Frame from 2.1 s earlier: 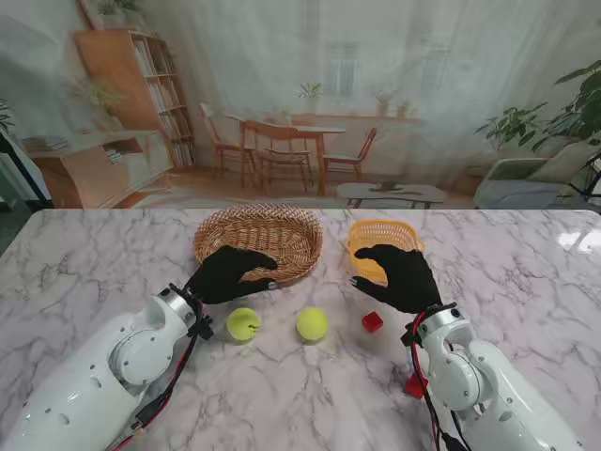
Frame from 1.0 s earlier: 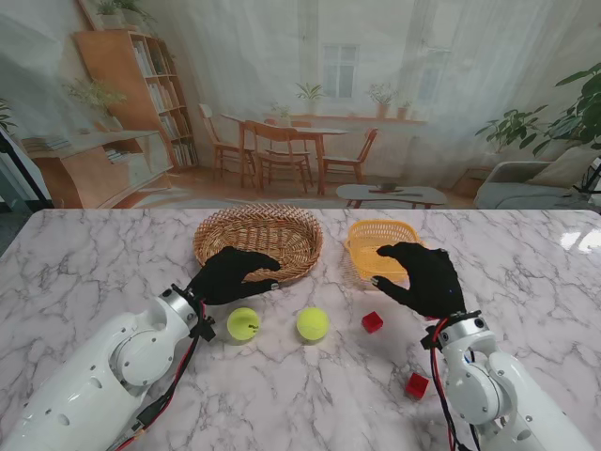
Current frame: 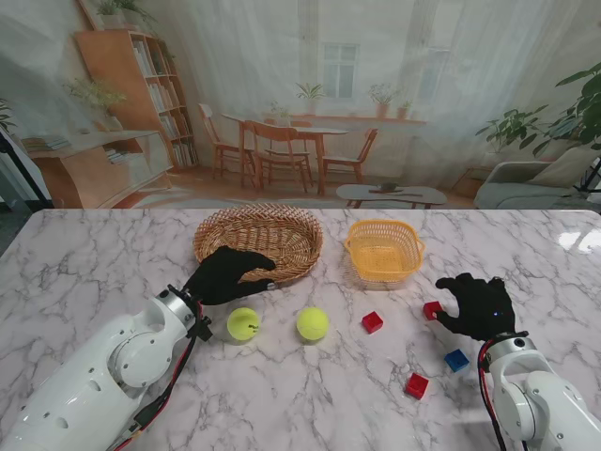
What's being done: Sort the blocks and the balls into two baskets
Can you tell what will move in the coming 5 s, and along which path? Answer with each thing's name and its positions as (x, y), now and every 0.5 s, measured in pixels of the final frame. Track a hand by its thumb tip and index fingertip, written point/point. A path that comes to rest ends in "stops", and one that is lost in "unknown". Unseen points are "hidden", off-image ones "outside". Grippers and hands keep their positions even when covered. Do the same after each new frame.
red block: (432, 311) (432, 311) (432, 311) (433, 311) (435, 309) (434, 298) (424, 280) (393, 253) (377, 241) (374, 243) (382, 252)
right robot hand: (435, 314)/(437, 284) (434, 317)/(434, 288) (434, 320)/(431, 292) (434, 321)/(431, 297) (434, 320)/(431, 297) (432, 308)/(429, 286) (423, 290)/(418, 268) (393, 263)/(386, 241) (377, 249)/(373, 228) stops

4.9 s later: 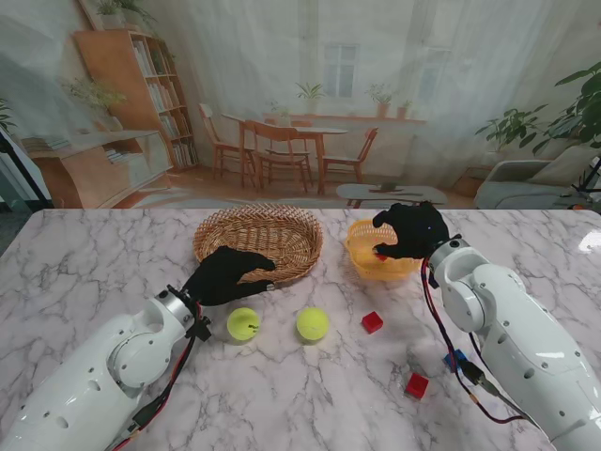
red block: (372, 322) (372, 322) (372, 322) (372, 322) (372, 322) (372, 322) (373, 322) (374, 321) (374, 317) (374, 298) (376, 261)
right robot hand: (375, 248)/(375, 223) (369, 270)/(366, 241) (362, 303)/(359, 272) (362, 322)/(359, 292) (365, 330)/(361, 302) (371, 333)/(365, 307) (375, 333)/(367, 308) (378, 331)/(367, 309) (376, 326)/(365, 304) (377, 308)/(364, 286) (377, 271)/(367, 250)

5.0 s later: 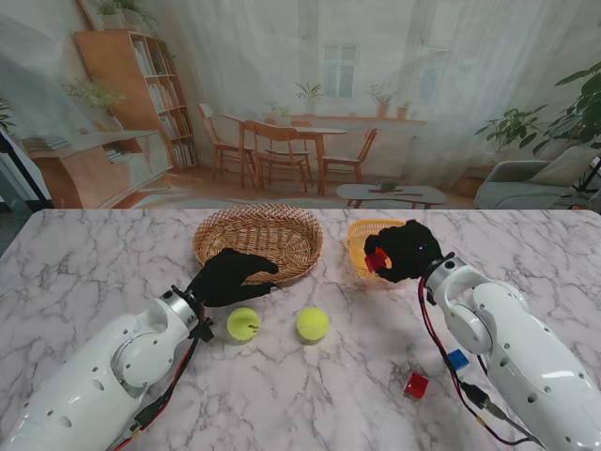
red block: (376, 261) (386, 241) (386, 257) stops
right robot hand: (377, 271)/(367, 250) (388, 250)/(380, 228) (384, 251)/(381, 226) (384, 248)/(382, 221) (382, 273)/(377, 241) (374, 317)/(366, 280) (380, 348)/(375, 311) (390, 369)/(388, 331) (399, 386)/(402, 346) (409, 395)/(414, 354) (411, 398)/(419, 360)

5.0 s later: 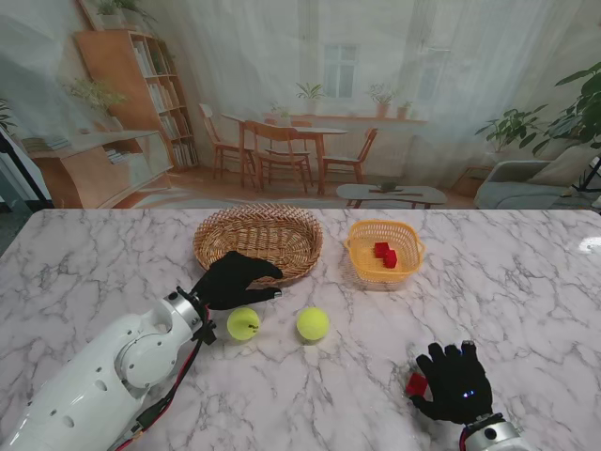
red block: (416, 385) (417, 382) (416, 381) (416, 361) (409, 326) (392, 288) (388, 257) (384, 244) (373, 262) (367, 263) (367, 263)
right robot hand: (411, 398)/(419, 360) (412, 394)/(415, 364) (413, 392)/(414, 362) (413, 373)/(413, 342) (406, 338)/(406, 307) (390, 300)/(388, 271) (385, 267)/(382, 239) (382, 252)/(380, 227) (379, 250)/(377, 225) (382, 256)/(380, 225) (400, 283)/(396, 249)

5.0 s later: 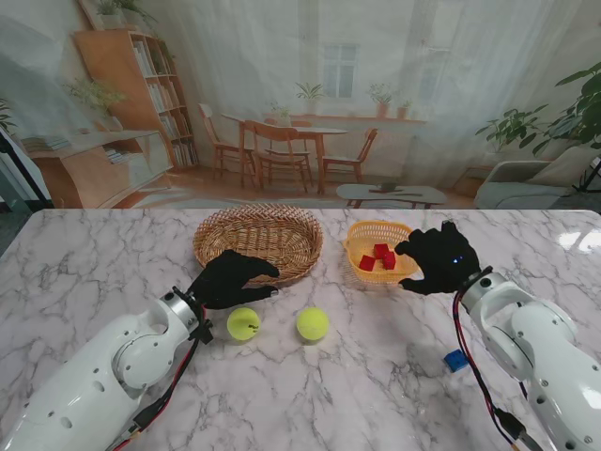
blue block: (456, 360) (456, 360) (456, 360) (456, 360) (456, 360) (456, 362) (457, 363) (457, 360) (457, 359) (452, 352) (436, 326)
right robot hand: (400, 283)/(396, 249) (419, 327)/(416, 290) (431, 360)/(428, 321) (454, 374)/(444, 336) (464, 380)/(445, 345) (463, 378)/(447, 347) (461, 374)/(446, 349) (459, 371)/(445, 344) (459, 369)/(446, 342) (454, 362)/(440, 336) (439, 337)/(425, 312)

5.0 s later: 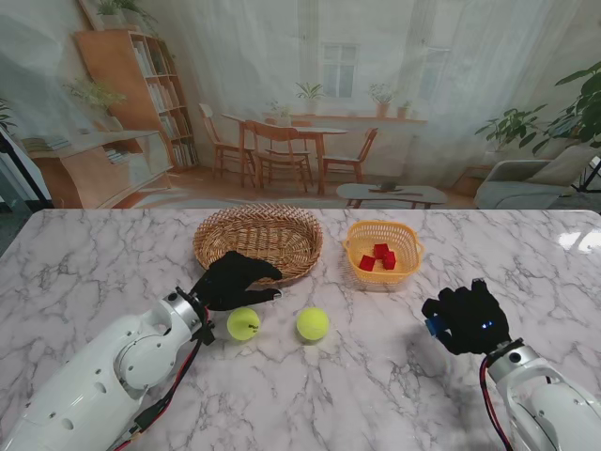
blue block: (436, 325) (406, 293) (379, 265) (381, 250) (388, 262) stops
left robot hand: (280, 295)/(281, 276) (279, 294)/(280, 276) (278, 293)/(279, 274) (276, 293)/(277, 274) (274, 292)/(275, 273) (273, 292)/(274, 273) (276, 296)/(278, 277) (284, 310)/(288, 288) (280, 329)/(290, 291) (272, 344)/(280, 303) (269, 347)/(278, 305)
right robot hand: (439, 335)/(424, 311) (409, 302)/(395, 280) (383, 273)/(369, 251) (382, 254)/(371, 231) (376, 249)/(374, 219) (363, 262)/(368, 231) (367, 287)/(374, 253) (378, 288)/(386, 256) (379, 287)/(388, 254) stops

